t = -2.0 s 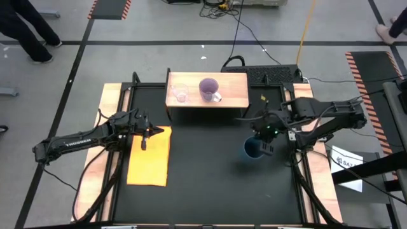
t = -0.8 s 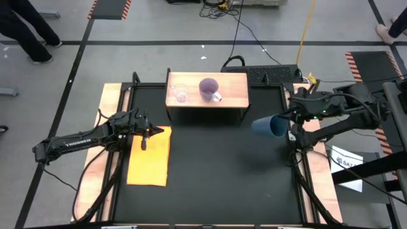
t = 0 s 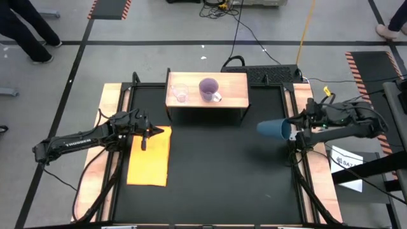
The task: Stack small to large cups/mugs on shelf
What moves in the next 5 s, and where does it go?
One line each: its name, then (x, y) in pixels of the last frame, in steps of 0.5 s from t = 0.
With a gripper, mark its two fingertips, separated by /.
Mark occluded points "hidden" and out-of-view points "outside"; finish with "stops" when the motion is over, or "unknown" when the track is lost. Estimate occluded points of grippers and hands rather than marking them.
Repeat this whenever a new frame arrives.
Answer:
blue cup: (274, 129) (268, 132) (266, 136) (264, 138) (264, 138) (264, 138) (264, 138) (263, 136) (261, 126) (260, 105) (260, 85)
right gripper: (282, 123)/(281, 120) (277, 126)/(277, 123) (275, 129)/(275, 126) (273, 131)/(273, 128) (273, 131)/(273, 128) (273, 131)/(273, 128) (273, 131)/(273, 128) (273, 129)/(273, 127) (274, 120)/(274, 117) (275, 100)/(276, 97) (276, 82)/(276, 80)

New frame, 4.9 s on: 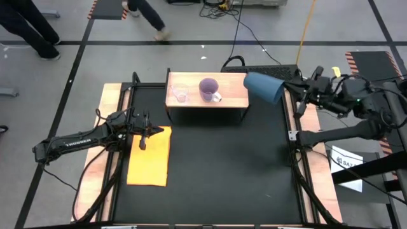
blue cup: (263, 87) (248, 77) (240, 66) (238, 68) (239, 71) (240, 77) (240, 82) (238, 86) (239, 86) (239, 87) (237, 91)
right gripper: (280, 84)/(280, 81) (261, 74)/(262, 71) (251, 61)/(251, 58) (247, 62)/(247, 59) (246, 65)/(246, 61) (246, 70)/(246, 67) (246, 75)/(247, 72) (243, 78)/(244, 76) (243, 79)/(245, 76) (244, 80)/(245, 77) (242, 83)/(244, 81)

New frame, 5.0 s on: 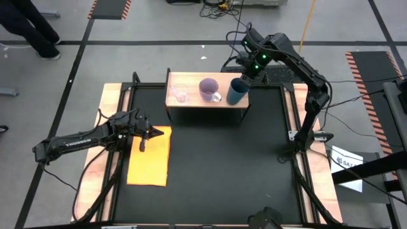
right gripper: (242, 83)/(244, 81) (242, 80)/(243, 78) (242, 81)/(244, 78) (242, 81)/(244, 79) (241, 81)/(243, 79) (239, 82)/(241, 80) (238, 83)/(240, 80) (239, 83)/(238, 79) (240, 84)/(236, 79) (244, 83)/(239, 79) (252, 89)/(248, 85)

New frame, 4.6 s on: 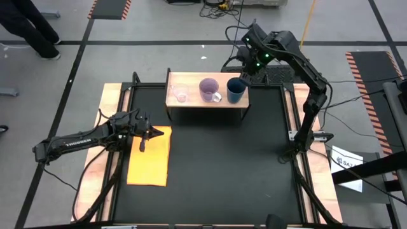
right gripper: (245, 83)/(240, 78) (254, 91)/(250, 87) (262, 98)/(259, 95) (270, 106)/(268, 104) (271, 114)/(270, 112) (271, 123)/(271, 121) (266, 123)/(266, 122) (260, 124)/(260, 122) (256, 125)/(256, 124) (254, 128)/(254, 127) (256, 132)/(256, 131)

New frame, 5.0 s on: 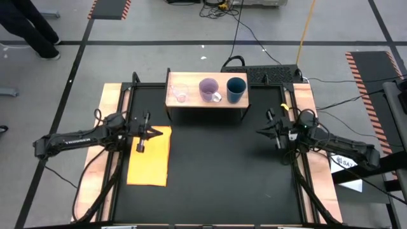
right gripper: (256, 132)/(256, 131) (254, 140)/(254, 139) (253, 148)/(253, 147) stops

